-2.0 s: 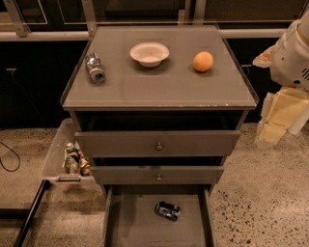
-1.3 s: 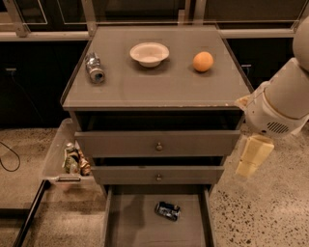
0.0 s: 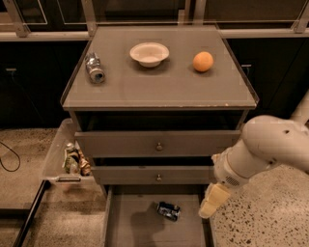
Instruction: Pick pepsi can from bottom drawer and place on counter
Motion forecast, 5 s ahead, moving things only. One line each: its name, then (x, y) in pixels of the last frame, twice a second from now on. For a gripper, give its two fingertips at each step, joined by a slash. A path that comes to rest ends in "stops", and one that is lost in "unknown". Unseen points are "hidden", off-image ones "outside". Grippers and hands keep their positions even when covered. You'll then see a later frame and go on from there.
robot gripper: (203, 216)/(212, 157) (196, 226)/(205, 171) (190, 234)/(199, 181) (185, 235)/(196, 187) (181, 236)/(192, 192) (180, 235)/(191, 192) (181, 233)/(192, 191) (180, 233)/(191, 191) (175, 233)/(185, 192) (169, 233)/(178, 193) (167, 232)/(176, 194)

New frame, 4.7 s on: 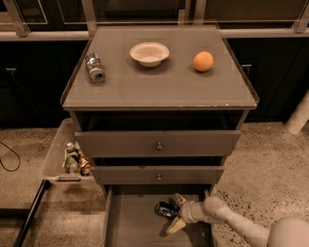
blue pepsi can: (168, 211) (168, 211) (168, 211) (168, 211) (168, 211) (168, 210) (169, 210) (171, 210) (172, 210) (181, 200) (186, 189)
robot gripper: (168, 233)/(176, 194) (166, 231)/(176, 193) (165, 230)/(176, 193) (165, 228)/(175, 194) (165, 223)/(172, 197) (165, 219)/(170, 201) (166, 217)/(170, 202) (167, 217)/(171, 202) (168, 218)/(172, 202) (176, 207)/(180, 191) (182, 198)/(187, 180)

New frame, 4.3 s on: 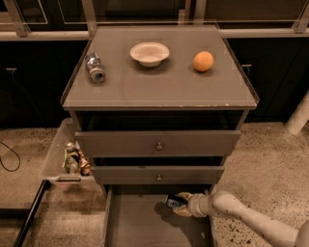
blue pepsi can: (179, 203) (184, 193) (188, 187) (190, 185) (187, 185) (184, 182) (187, 170) (195, 142) (197, 124) (196, 113) (191, 97)
robot gripper: (174, 210)/(178, 194) (180, 201)/(185, 184) (184, 196)/(188, 178) (185, 194)/(190, 175) (183, 195)/(187, 174) (180, 193)/(184, 170) (182, 182)/(186, 156) (189, 155)/(195, 128) (192, 137)/(198, 109) (191, 127)/(196, 97) (187, 110)/(190, 81)

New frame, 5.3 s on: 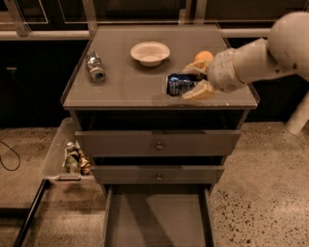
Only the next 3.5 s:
blue pepsi can: (187, 85) (184, 73) (186, 63) (182, 71) (182, 74) (181, 76) stops
robot gripper: (182, 97)/(184, 69) (180, 82)/(183, 58) (181, 70)/(185, 49) (178, 78)/(182, 58) (177, 80)/(181, 62) (176, 83)/(180, 63) (176, 87)/(179, 64) (182, 96)/(188, 49)

